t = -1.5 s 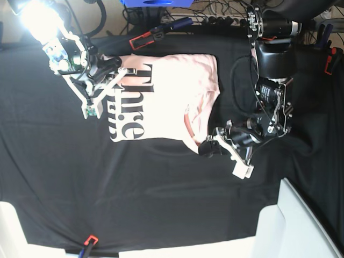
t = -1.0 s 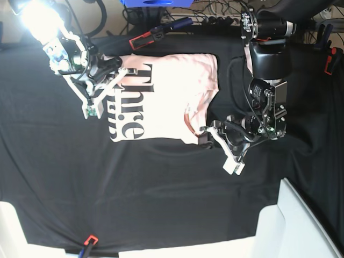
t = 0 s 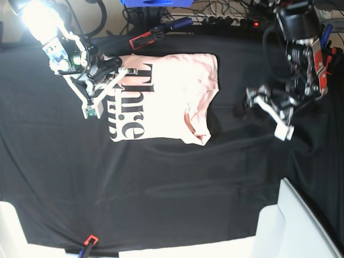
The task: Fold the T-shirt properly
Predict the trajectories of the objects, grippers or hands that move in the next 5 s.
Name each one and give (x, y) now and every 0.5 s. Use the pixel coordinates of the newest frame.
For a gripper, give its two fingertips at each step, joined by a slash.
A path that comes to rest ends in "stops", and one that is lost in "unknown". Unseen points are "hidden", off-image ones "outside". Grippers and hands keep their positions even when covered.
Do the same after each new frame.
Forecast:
robot's left gripper: (255, 111)/(236, 110) (288, 95)/(266, 92) (286, 103)/(264, 99) (286, 101)/(264, 97) (284, 102)/(262, 98) (260, 114)/(237, 105) (232, 106)/(209, 97) (223, 95)/(204, 92) (218, 94)/(200, 92) (199, 99)/(180, 98) (180, 101)/(161, 100)
robot's right gripper: (110, 83)/(110, 83) (112, 88)/(112, 88) (137, 130)/(136, 130) (122, 119)/(122, 119) (125, 114)/(124, 114) (118, 98)/(118, 98) (100, 111)/(100, 111) (101, 104)/(101, 104) (102, 103)/(102, 103) (102, 99)/(102, 99) (102, 100)/(102, 100)

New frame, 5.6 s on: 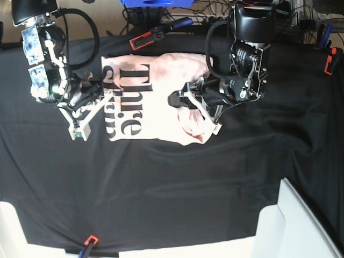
pink T-shirt with black lettering: (159, 98) (174, 110) (182, 140) (166, 142) (151, 148) (145, 151) (142, 152) (141, 151) (141, 150) (141, 152) (141, 154)
robot's left gripper: (174, 99)/(171, 99) (192, 117)/(189, 116) (180, 151)/(177, 148) (173, 153)/(171, 149) (152, 172)/(150, 168) (141, 169)/(139, 165) (141, 173)/(140, 169) (139, 169)/(138, 165) (139, 169)/(138, 165) (140, 170)/(138, 166) (146, 224)/(133, 196)
robot's right gripper: (101, 100)/(101, 100) (96, 103)/(96, 103) (92, 104)/(92, 104) (92, 104)/(92, 104) (92, 104)/(92, 104) (82, 109)/(82, 109) (82, 109)/(82, 109) (106, 121)/(106, 121) (118, 122)/(117, 122) (117, 117)/(117, 117) (118, 118)/(118, 118)

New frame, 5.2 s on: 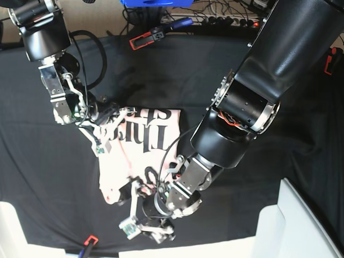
robot's left gripper: (145, 227)/(126, 202) (130, 179)/(130, 179) (137, 140)/(137, 140) (148, 140)/(148, 140) (136, 142)/(136, 142) (158, 123)/(158, 123) (174, 158)/(174, 158) (227, 149)/(227, 149) (234, 104)/(234, 104) (243, 60)/(243, 60) (241, 20)/(241, 20)
robot's right gripper: (118, 118)/(118, 118) (118, 118)/(118, 118) (119, 131)/(119, 131) (97, 119)/(97, 119) (101, 127)/(101, 127) (102, 124)/(101, 124) (94, 127)/(94, 128) (67, 130)/(67, 130) (43, 101)/(43, 101) (36, 71)/(36, 71) (47, 34)/(47, 34)

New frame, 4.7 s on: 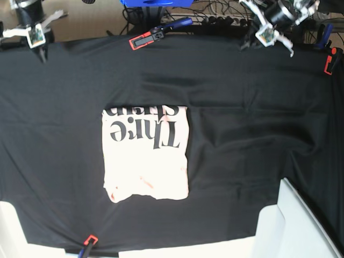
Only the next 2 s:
robot's left gripper: (242, 43)/(242, 43) (239, 6)/(239, 6) outside outside outside
robot's right gripper: (44, 56)/(44, 56) (61, 11)/(61, 11) outside outside outside/(73, 0)

